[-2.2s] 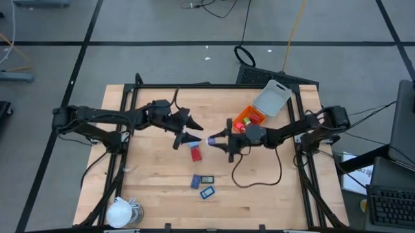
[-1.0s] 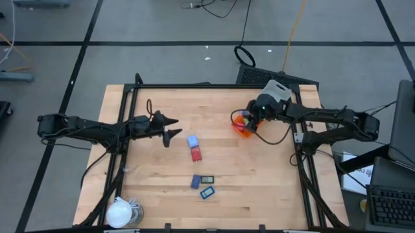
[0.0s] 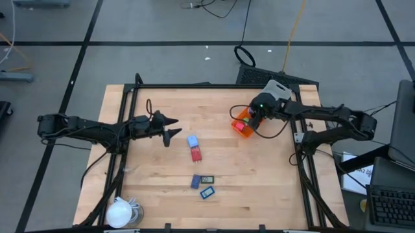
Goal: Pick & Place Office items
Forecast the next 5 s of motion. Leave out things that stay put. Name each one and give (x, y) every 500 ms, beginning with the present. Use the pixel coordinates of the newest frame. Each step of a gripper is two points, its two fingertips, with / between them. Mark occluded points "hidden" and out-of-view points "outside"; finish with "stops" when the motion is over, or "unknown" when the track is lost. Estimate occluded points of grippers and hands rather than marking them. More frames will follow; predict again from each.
robot's right gripper: (250, 113)/(253, 109) (249, 113)/(252, 108) (247, 112)/(251, 106) (237, 114)/(240, 109) (230, 122)/(231, 116) (226, 132)/(226, 124) (229, 137)/(228, 129) (232, 136)/(231, 129) (236, 138)/(234, 131) (247, 134)/(246, 127) (255, 134)/(253, 128)

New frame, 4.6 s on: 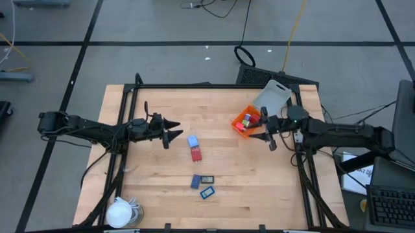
red stamp: (196, 154) (196, 154) (196, 154) (196, 155) (191, 155) (186, 156) stops
robot's left gripper: (181, 124)/(184, 131) (181, 124)/(184, 131) (191, 137)/(192, 146) (200, 143)/(203, 152) (188, 145)/(192, 153) (182, 134)/(187, 141) (189, 133)/(194, 140) (185, 132)/(191, 139) (185, 135)/(190, 142) (186, 138)/(191, 145) (186, 139)/(191, 146)
robot's right gripper: (249, 135)/(247, 128) (256, 133)/(255, 127) stops

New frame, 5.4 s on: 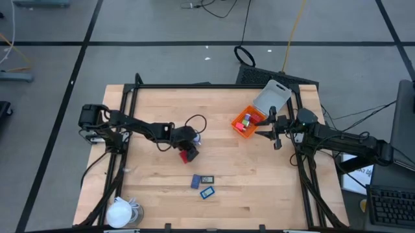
light blue stamp: (195, 138) (197, 139) (197, 138) (197, 138) (196, 138) (196, 138) (196, 138) (196, 137) (204, 134) (212, 130) (219, 127)
robot's left gripper: (194, 146)/(198, 153) (206, 141)/(206, 150) (201, 133)/(202, 143) (194, 134)/(194, 143) (195, 135)/(195, 144) (198, 134)/(198, 144) (199, 134)/(200, 143) (199, 136)/(200, 141) (208, 134)/(208, 138) (220, 125)/(220, 130) (223, 125)/(223, 130)
robot's right gripper: (255, 131)/(255, 125) (255, 131)/(254, 125) (255, 131)/(254, 125) (255, 132)/(254, 125) (254, 132)/(254, 125) (254, 132)/(254, 125) (254, 132)/(254, 125) (254, 132)/(254, 125) (254, 132)/(254, 125) (250, 127)/(251, 121) (242, 126)/(243, 118)

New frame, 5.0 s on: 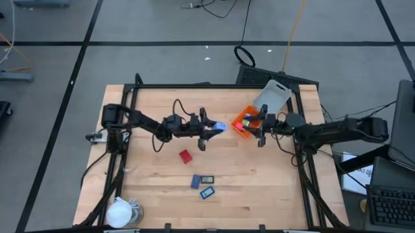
light blue stamp: (219, 127) (225, 128) (227, 130) (227, 130) (229, 129) (233, 125) (240, 122) stops
robot's right gripper: (242, 126)/(243, 118) (230, 134)/(230, 123) (223, 139)/(223, 129) (223, 136)/(223, 131) (224, 134)/(224, 129) (233, 127)/(234, 122) (240, 123)/(242, 119) stops

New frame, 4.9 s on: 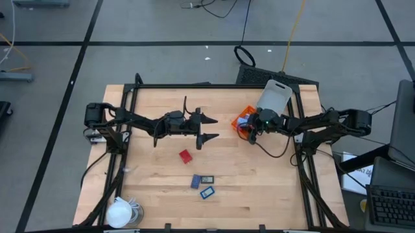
light blue stamp: (243, 122) (243, 122) (244, 122) (246, 121) (247, 120) (248, 119) (249, 123) (250, 130) stops
robot's right gripper: (242, 127)/(243, 123) (243, 126)/(244, 122) (242, 127)/(243, 123) (247, 129)/(248, 125) (247, 129)/(248, 125) (248, 124)/(250, 120) (247, 126)/(249, 122) (250, 136)/(251, 131) (250, 136)/(251, 131) (250, 137)/(251, 130) (247, 133)/(248, 125)

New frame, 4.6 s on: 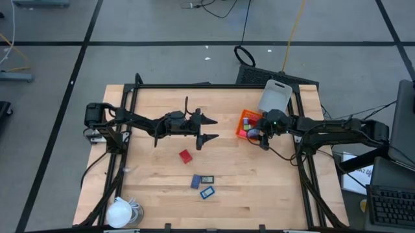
robot's left gripper: (218, 123)/(219, 135) (218, 123)/(219, 136) (218, 123)/(219, 136) (216, 125)/(218, 137) (204, 123)/(205, 136) (190, 129)/(191, 142) (194, 128)/(195, 140) (195, 132)/(197, 143) (194, 142)/(193, 154) (188, 153)/(184, 164) (187, 151)/(184, 160)
robot's right gripper: (250, 137)/(251, 129) (247, 131)/(248, 123) (248, 127)/(250, 119) stops

